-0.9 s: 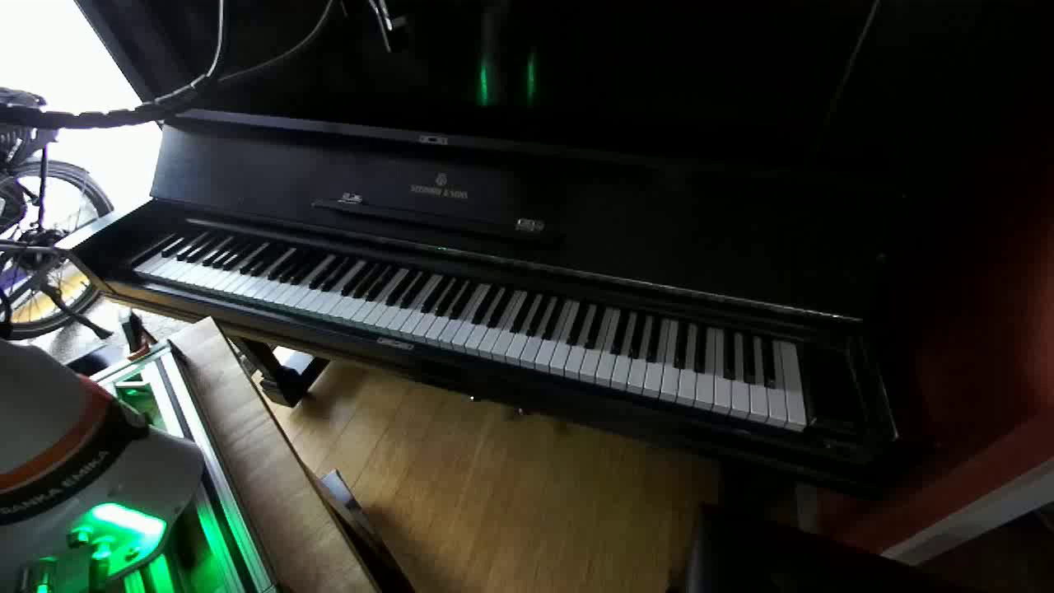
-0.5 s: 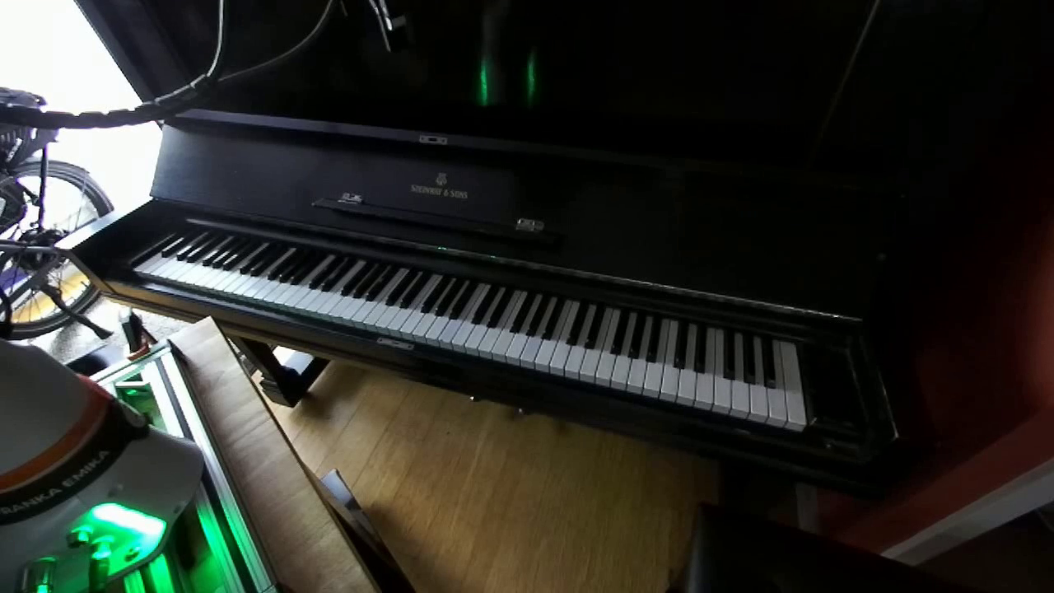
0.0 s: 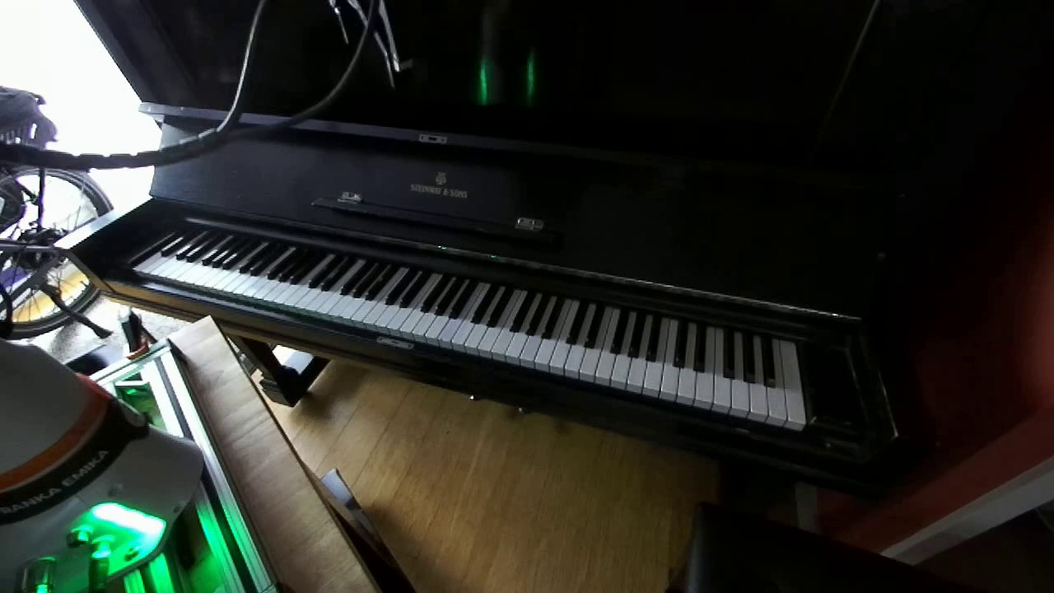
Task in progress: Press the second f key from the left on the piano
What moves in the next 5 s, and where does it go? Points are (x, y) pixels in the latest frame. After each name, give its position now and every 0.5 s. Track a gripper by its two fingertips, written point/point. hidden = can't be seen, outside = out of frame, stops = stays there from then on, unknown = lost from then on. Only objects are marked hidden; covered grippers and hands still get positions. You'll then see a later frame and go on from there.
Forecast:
gripper: (406, 91)/(363, 52) (408, 209)/(368, 160) (409, 209)/(369, 161) (436, 261)/(396, 214) (525, 391)/(469, 345) (544, 413)/(488, 367) (605, 414)/(542, 380) (631, 405)/(572, 376) (629, 383)/(584, 365) (620, 376)/(608, 371) (609, 367)/(608, 367)

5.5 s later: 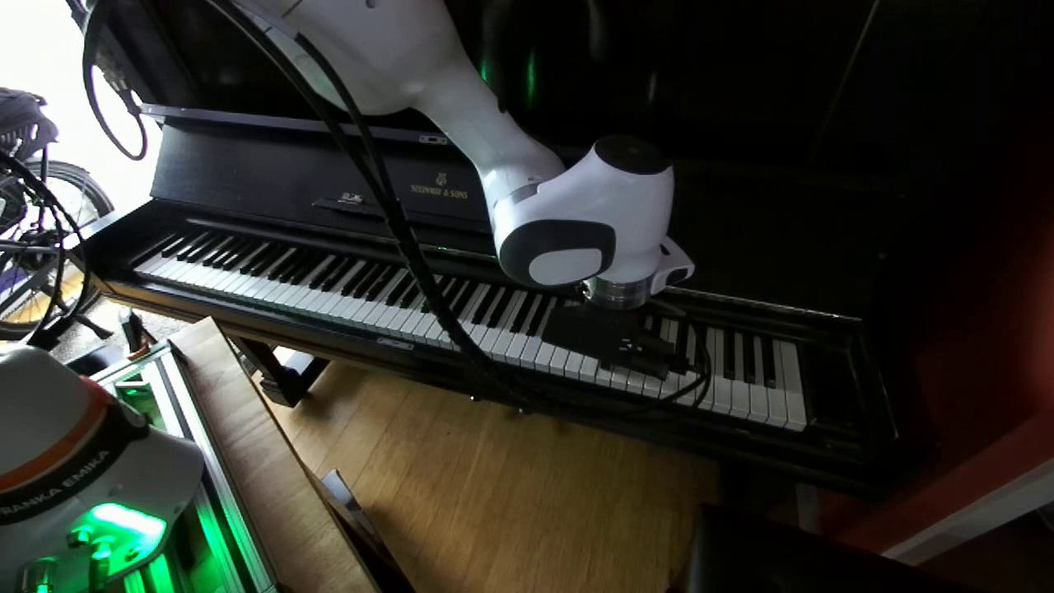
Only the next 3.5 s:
gripper: (608, 369)/(608, 369) (609, 372)/(609, 372) (610, 372)/(609, 372) (610, 363)/(610, 363) (618, 343)/(614, 342) (626, 320)/(589, 309) (621, 277)/(563, 262) (607, 240)/(546, 228)

